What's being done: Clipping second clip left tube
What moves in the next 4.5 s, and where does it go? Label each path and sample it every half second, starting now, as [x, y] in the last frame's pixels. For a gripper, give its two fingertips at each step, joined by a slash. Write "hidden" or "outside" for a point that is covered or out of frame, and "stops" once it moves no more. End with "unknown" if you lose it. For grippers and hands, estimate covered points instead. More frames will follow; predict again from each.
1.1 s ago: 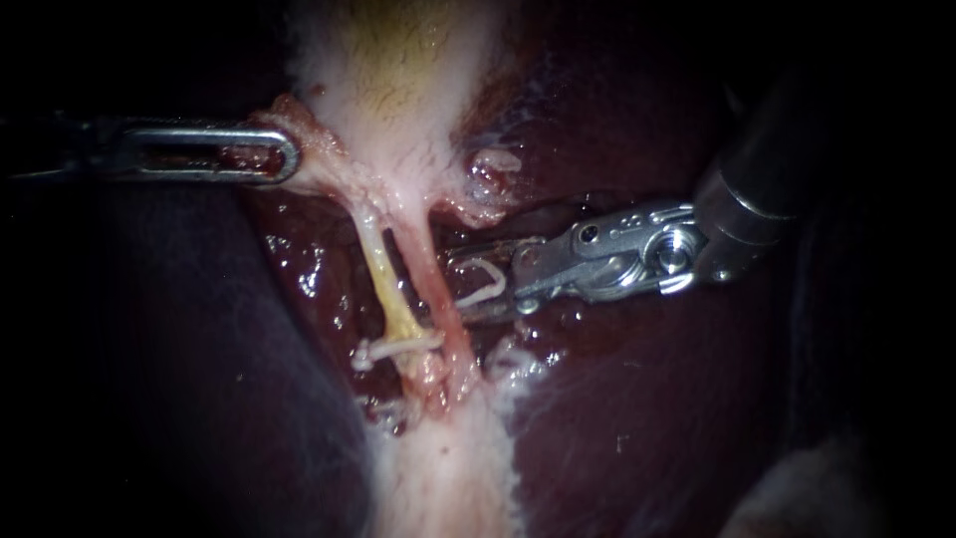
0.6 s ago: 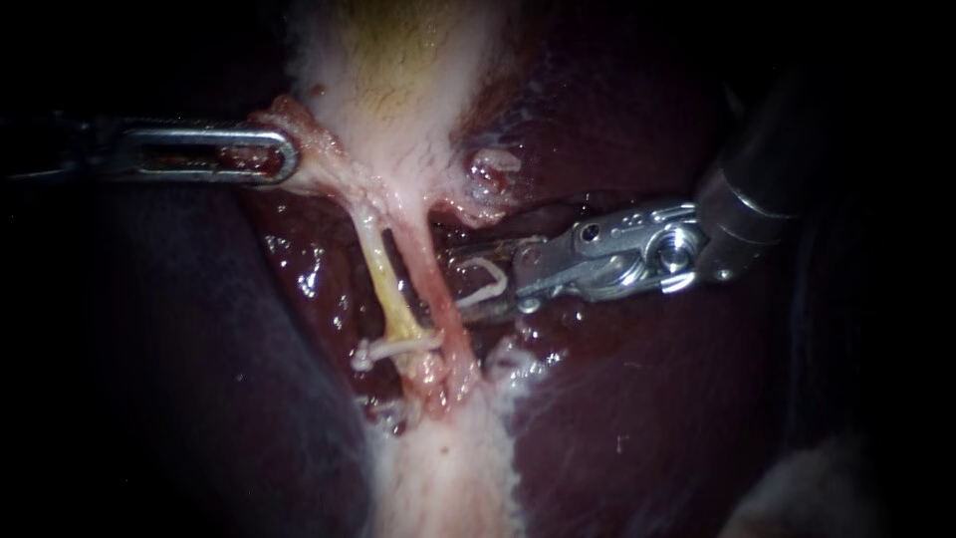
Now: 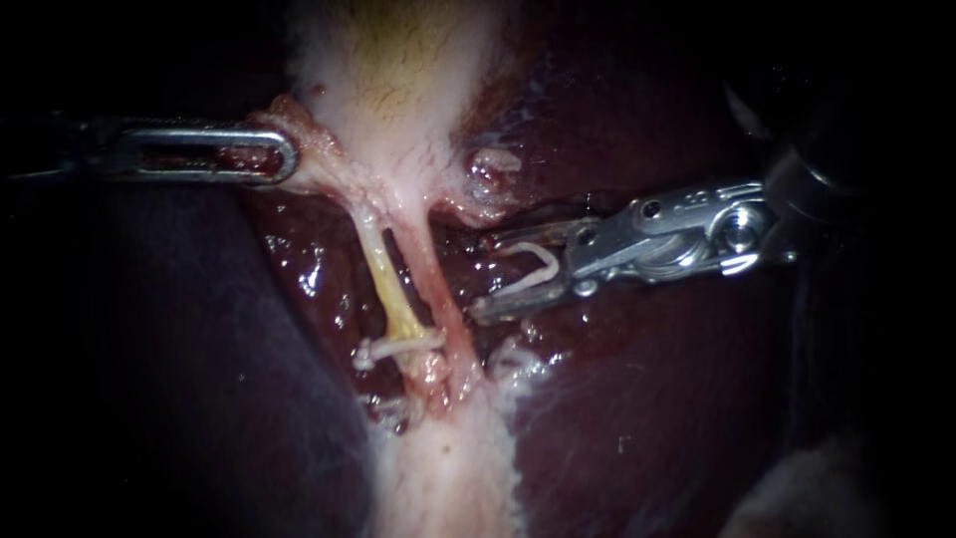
white surgical clip: [524, 271] [525, 298] [486, 313] [459, 314] [444, 319] [411, 334] [397, 350] [386, 369] [387, 374] [387, 377]
right gripper: [487, 244]/[472, 314] [479, 268]/[472, 344] [440, 281]/[431, 363] [417, 282]/[405, 362] [406, 288]/[394, 362] [376, 307]/[366, 379] [351, 321]/[348, 398] [344, 339]/[332, 417] [341, 353]/[332, 417] [341, 360]/[333, 417]

